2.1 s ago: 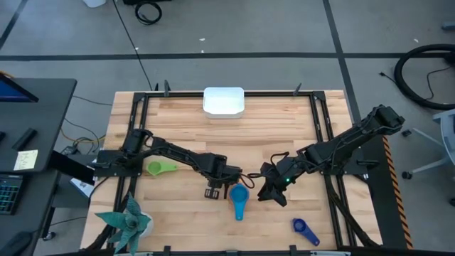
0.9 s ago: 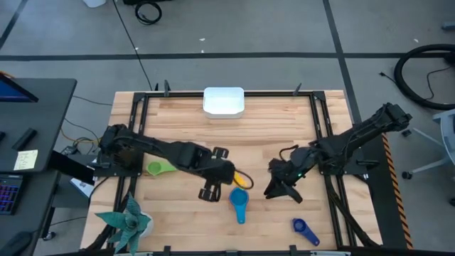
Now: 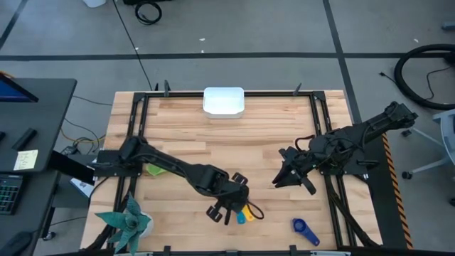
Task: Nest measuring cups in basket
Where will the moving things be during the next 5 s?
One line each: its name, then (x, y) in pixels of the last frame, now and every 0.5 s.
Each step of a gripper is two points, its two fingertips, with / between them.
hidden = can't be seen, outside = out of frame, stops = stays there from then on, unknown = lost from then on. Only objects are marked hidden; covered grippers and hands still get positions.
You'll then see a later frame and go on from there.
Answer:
robot's left gripper: (236, 204)/(236, 204) (235, 201)/(235, 201) (235, 201)/(233, 204) (235, 195)/(232, 201) (216, 173)/(216, 179) (185, 170)/(189, 175) (163, 171)/(168, 176) (156, 172)/(160, 177) (154, 173)/(158, 177) (152, 173)/(155, 177) (155, 172)/(155, 172)

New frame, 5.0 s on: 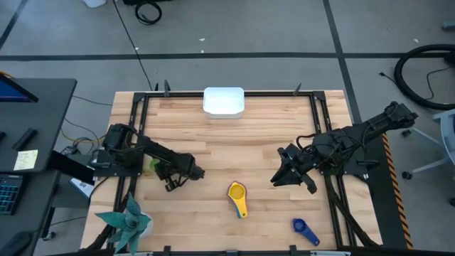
green measuring cup: (164, 167) hidden (232, 191) (238, 190) (241, 194) (240, 198) (238, 199) (236, 198) stops
robot's left gripper: (156, 171)/(156, 172) (197, 177)/(197, 178) (222, 188)/(221, 189) (235, 190)/(234, 191) (233, 198)/(233, 199) (231, 194)/(231, 194) (229, 190)/(226, 194) (223, 195)/(223, 199) (214, 199)/(216, 204) (206, 200)/(208, 204) (207, 199)/(208, 204)
robot's right gripper: (274, 186)/(271, 182) (285, 192)/(281, 188) (300, 180)/(295, 177) (302, 180)/(297, 176) (301, 180)/(297, 176) (302, 180)/(297, 176) (302, 180)/(297, 177) (291, 183)/(289, 180) (291, 199)/(290, 196) (303, 210)/(302, 207) (306, 222)/(306, 216)

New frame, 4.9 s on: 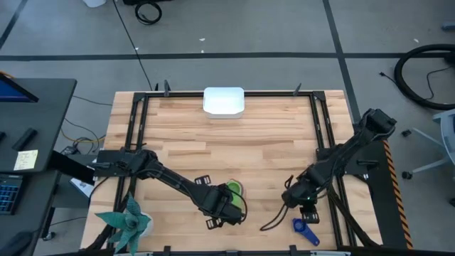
dark blue measuring cup: (305, 231) (309, 228) (307, 226) (305, 224) (303, 214) (299, 206) (295, 202) (294, 202) (296, 197) (274, 190) (252, 183)
robot's left gripper: (207, 199)/(208, 204) (207, 199)/(208, 204) (207, 199)/(208, 204) (207, 199)/(208, 204) (207, 199)/(208, 204) (207, 199)/(208, 204) (208, 198)/(209, 203) (208, 198)/(209, 203) (205, 197)/(206, 202) (209, 183)/(210, 188) (200, 180)/(200, 186)
robot's right gripper: (308, 218)/(307, 213) (302, 226)/(301, 220) (301, 230)/(300, 224) (294, 223)/(294, 221) (296, 212)/(296, 212) (291, 199)/(291, 199) (289, 195)/(289, 191) (290, 195)/(290, 188) (288, 191)/(288, 190) (275, 190)/(275, 190) (252, 174)/(252, 174)

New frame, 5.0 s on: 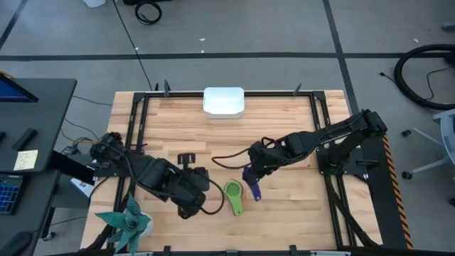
dark blue measuring cup: (252, 183) (238, 193) (238, 199) stops
robot's left gripper: (200, 180)/(200, 186) (184, 172)/(184, 177) (177, 172)/(178, 178) stops
robot's right gripper: (252, 174)/(252, 174) (233, 186)/(234, 186) (236, 189)/(237, 189) (236, 187)/(237, 187) (236, 188)/(236, 187) (238, 191)/(239, 190) (235, 191)/(237, 189) (236, 194)/(237, 192) (236, 192)/(237, 191) (235, 195)/(238, 190) (235, 199)/(239, 193)

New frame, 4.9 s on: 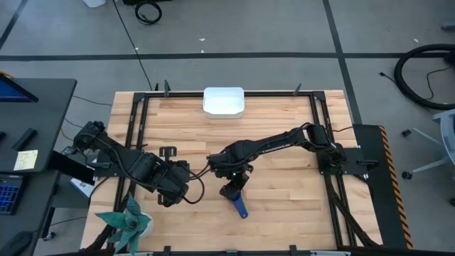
robot's left gripper: (178, 172)/(178, 178) (178, 172)/(178, 178) (178, 172)/(178, 178) (177, 173)/(178, 178) (198, 195)/(201, 198) (212, 216)/(216, 218) (218, 217)/(222, 219) (216, 220)/(220, 222) (216, 221)/(220, 223) (215, 223)/(219, 225) (215, 225)/(218, 227)
robot's right gripper: (235, 199)/(239, 193) (234, 196)/(239, 190) (241, 184)/(246, 178) (241, 163)/(244, 155) (286, 153)/(285, 143) (313, 160)/(310, 151) (294, 180)/(290, 172) (280, 192)/(279, 189) (276, 207)/(275, 205) (281, 215)/(278, 211) (274, 201)/(272, 197)

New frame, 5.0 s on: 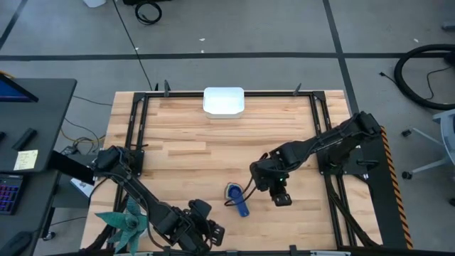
robot's left gripper: (215, 225)/(218, 227) (215, 225)/(218, 227) (210, 228)/(214, 231) (207, 234)/(210, 236) stops
robot's right gripper: (274, 201)/(272, 197) (271, 202)/(269, 196) (255, 207)/(255, 202) (253, 203)/(254, 200) (250, 201)/(250, 198) (251, 200)/(251, 200) (250, 198)/(251, 194) (251, 205)/(251, 200) (248, 202)/(249, 196) (250, 204)/(251, 198) (252, 200)/(253, 195)

